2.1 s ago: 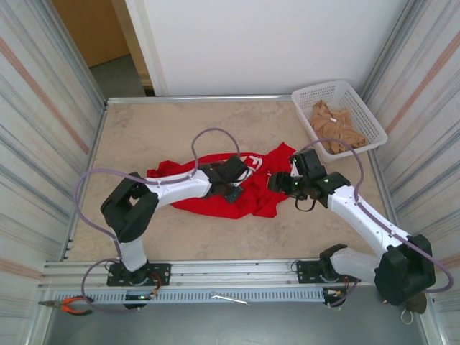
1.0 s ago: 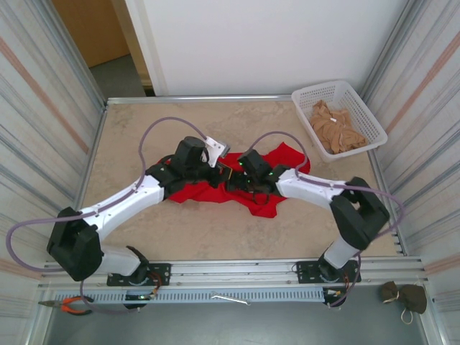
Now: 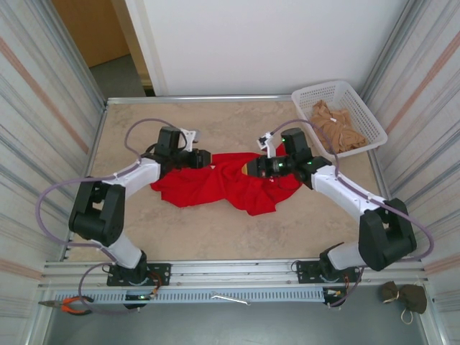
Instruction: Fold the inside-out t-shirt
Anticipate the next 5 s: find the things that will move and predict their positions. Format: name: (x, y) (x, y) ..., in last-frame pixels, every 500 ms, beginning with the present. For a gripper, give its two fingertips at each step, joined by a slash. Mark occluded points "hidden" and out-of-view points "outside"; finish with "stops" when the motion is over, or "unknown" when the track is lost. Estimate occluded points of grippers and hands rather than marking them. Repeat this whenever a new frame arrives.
robot's left gripper: (206, 158)/(212, 158) (222, 172)/(231, 174) (224, 170)/(235, 171) (231, 158)/(231, 158) (226, 155)/(226, 155) (225, 158)/(225, 158) (218, 153)/(218, 153) (207, 149)/(213, 144) (229, 180)/(240, 188) (237, 174)/(239, 175) (225, 142)/(225, 142)
robot's right gripper: (242, 170)/(242, 170) (243, 164)/(243, 164) (243, 164)/(243, 164) (252, 163)/(252, 163) (252, 163)/(260, 165) (230, 175)/(239, 175) (238, 163)/(238, 163) (245, 154)/(245, 154) (248, 154)/(248, 154) (248, 154)/(248, 154) (250, 147)/(258, 150)

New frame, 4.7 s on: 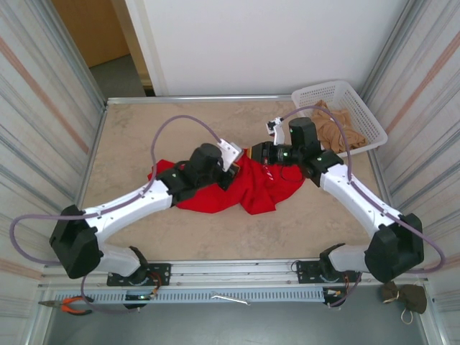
robot's left gripper: (237, 166)/(237, 166) (221, 135)/(221, 135) (223, 136)/(223, 136) (215, 136)/(215, 136) (209, 137)/(209, 137) (214, 141)/(214, 141) (217, 142)/(217, 142) (215, 144)/(215, 144) (232, 166)/(233, 165) (196, 156)/(207, 150) (150, 180)/(162, 169)
robot's right gripper: (248, 153)/(248, 153) (253, 149)/(262, 152) (231, 167)/(243, 166) (237, 155)/(237, 155) (245, 152)/(249, 152) (228, 170)/(236, 167) (207, 166)/(220, 163) (238, 162)/(238, 162) (263, 182)/(263, 182) (278, 178)/(289, 181) (245, 180)/(258, 180)

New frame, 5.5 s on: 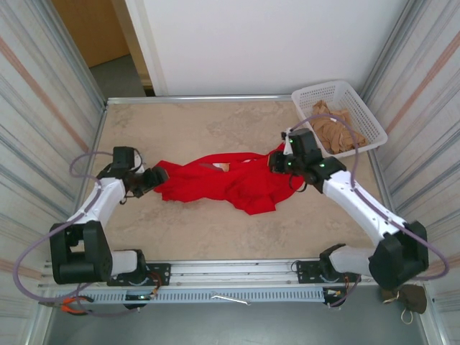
red t-shirt: (234, 178) (235, 178) (235, 177) (232, 153) (229, 120) (231, 135) (232, 144) (221, 160) stops
robot's left gripper: (151, 187)/(166, 178) (151, 184)/(166, 179) (157, 186)/(157, 186) (129, 100)/(129, 99) (127, 89)/(127, 88) (122, 94)/(123, 94) (138, 96)/(138, 96) (144, 109)/(153, 99) (153, 167)/(166, 156) (151, 207)/(165, 193) (157, 201)/(162, 197)
robot's right gripper: (270, 161)/(270, 161) (273, 164)/(273, 164) (273, 163)/(273, 163) (325, 86)/(325, 86) (334, 83)/(334, 83) (346, 74)/(346, 74) (304, 68)/(304, 68) (265, 79)/(276, 84) (266, 173)/(280, 176) (262, 201)/(279, 203) (268, 203)/(270, 203)

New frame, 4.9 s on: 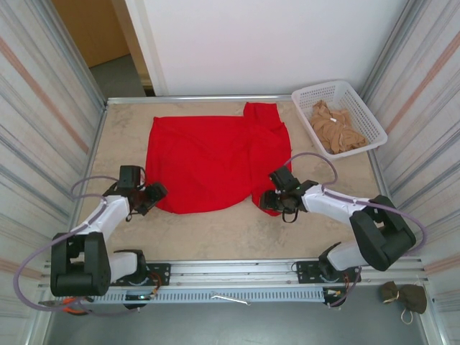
red t-shirt: (221, 160) (221, 160) (229, 162) (229, 163) (229, 163) (228, 162) (228, 160) (229, 163) (229, 169) stops
robot's left gripper: (153, 204)/(165, 193) (155, 188)/(155, 188) (151, 164)/(152, 162) (148, 173)/(158, 163) (151, 180)/(161, 169) (157, 170)/(157, 170) (152, 156)/(152, 156) (160, 180)/(161, 179) (156, 196)/(166, 188) (152, 211)/(164, 202) (162, 202)/(162, 201)
robot's right gripper: (264, 204)/(277, 206) (276, 192)/(276, 192) (287, 157)/(290, 160) (282, 179)/(294, 185) (280, 191)/(295, 197) (280, 189)/(280, 189) (296, 170)/(296, 170) (302, 180)/(302, 180) (305, 185)/(306, 185) stops

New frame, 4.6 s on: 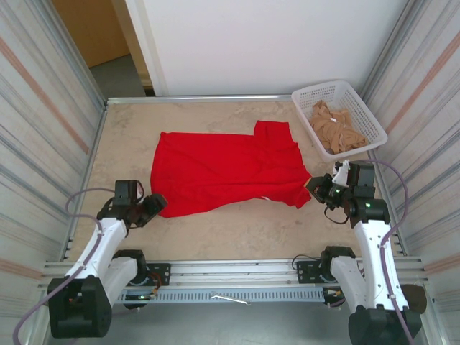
red t-shirt: (229, 170) (230, 168) (232, 166) (231, 168) (232, 167) (234, 148) (234, 132) (234, 149) (228, 98) (228, 98) (232, 147)
robot's left gripper: (152, 214)/(164, 204) (161, 192)/(161, 192) (159, 172)/(159, 172) (164, 174)/(164, 174) (165, 168)/(165, 168) (144, 115)/(144, 115) (107, 77)/(107, 77) (119, 73)/(119, 73) (129, 35)/(129, 35) (139, 98)/(139, 97) (146, 183)/(146, 183)
robot's right gripper: (306, 184)/(306, 185) (306, 185)/(306, 185) (306, 186)/(307, 186) (305, 182)/(305, 182) (303, 177)/(303, 177) (317, 124)/(317, 124) (342, 97)/(342, 97) (335, 75)/(335, 75) (307, 17)/(307, 17) (286, 110)/(286, 110) (289, 187)/(290, 187)

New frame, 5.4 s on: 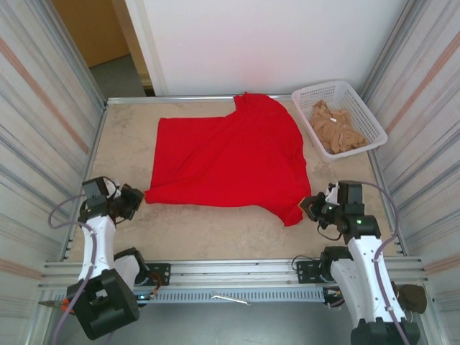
red t-shirt: (235, 160) (234, 170) (235, 170) (235, 170) (234, 170) (229, 167) (218, 163) stops
robot's left gripper: (144, 195)/(144, 195) (136, 197)/(143, 184) (161, 147)/(171, 138) (157, 124)/(169, 120) (161, 130)/(166, 129) (152, 126)/(152, 126) (140, 117)/(145, 110) (152, 129)/(160, 120) (138, 204)/(147, 188) (136, 216)/(145, 197) (138, 213)/(144, 202)
robot's right gripper: (300, 204)/(300, 204) (305, 206)/(314, 218) (293, 176)/(300, 182) (282, 172)/(289, 176) (282, 173)/(289, 177) (282, 174)/(289, 179) (282, 173)/(290, 179) (280, 205)/(295, 212) (276, 221)/(292, 227) (274, 221)/(291, 226) (280, 220)/(281, 221)

